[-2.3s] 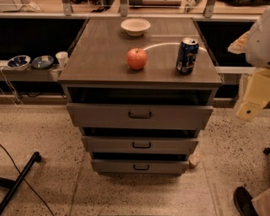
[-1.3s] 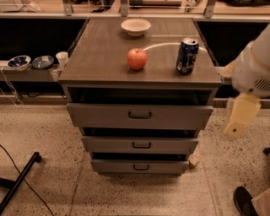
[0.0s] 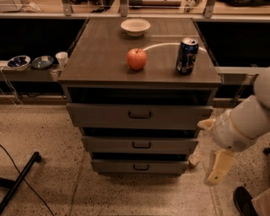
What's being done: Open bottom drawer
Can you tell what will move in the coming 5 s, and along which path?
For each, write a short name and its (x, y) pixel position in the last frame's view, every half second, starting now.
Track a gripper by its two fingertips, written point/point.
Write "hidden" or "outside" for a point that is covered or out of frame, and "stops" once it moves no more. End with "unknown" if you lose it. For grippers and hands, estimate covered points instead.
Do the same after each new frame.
robot gripper with yellow fingers: (198, 124)/(208, 184) (182, 148)/(191, 205) (175, 153)/(182, 207) (170, 154)/(172, 204) (162, 160)/(158, 206) (160, 161)/(156, 207) (159, 157)/(157, 201) (163, 156)/(163, 198) (164, 159)/(165, 199) (164, 163)/(166, 201) (163, 163)/(165, 198)

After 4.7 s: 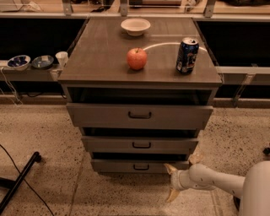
gray bottom drawer with black handle: (140, 164) (140, 164) (140, 164) (140, 164) (140, 165) (139, 166) (139, 167) (139, 167) (139, 169) (139, 173) (139, 177)
robot gripper with yellow fingers: (165, 164)/(167, 201) (163, 162)/(164, 196) (161, 159)/(162, 190) (160, 158)/(160, 186) (160, 158)/(160, 185) (160, 157)/(159, 184) (158, 160)/(158, 181) (158, 164)/(158, 183) (158, 170)/(159, 188) (158, 178)/(160, 197) (159, 188)/(163, 206)

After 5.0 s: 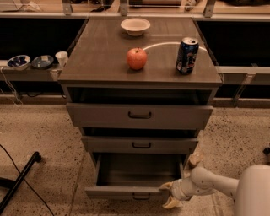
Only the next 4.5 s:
gray bottom drawer with black handle: (139, 177) (139, 178) (139, 178) (139, 178) (139, 178) (139, 178) (139, 180) (139, 184) (139, 186) (139, 187)
robot gripper with yellow fingers: (159, 188)/(163, 206) (159, 187)/(162, 198) (159, 185)/(160, 192) (158, 183)/(159, 188) (157, 181)/(157, 184) (156, 183)/(157, 186) (155, 189)/(157, 191) (158, 197)/(159, 200) (160, 203)/(161, 206) (161, 206)/(162, 210)

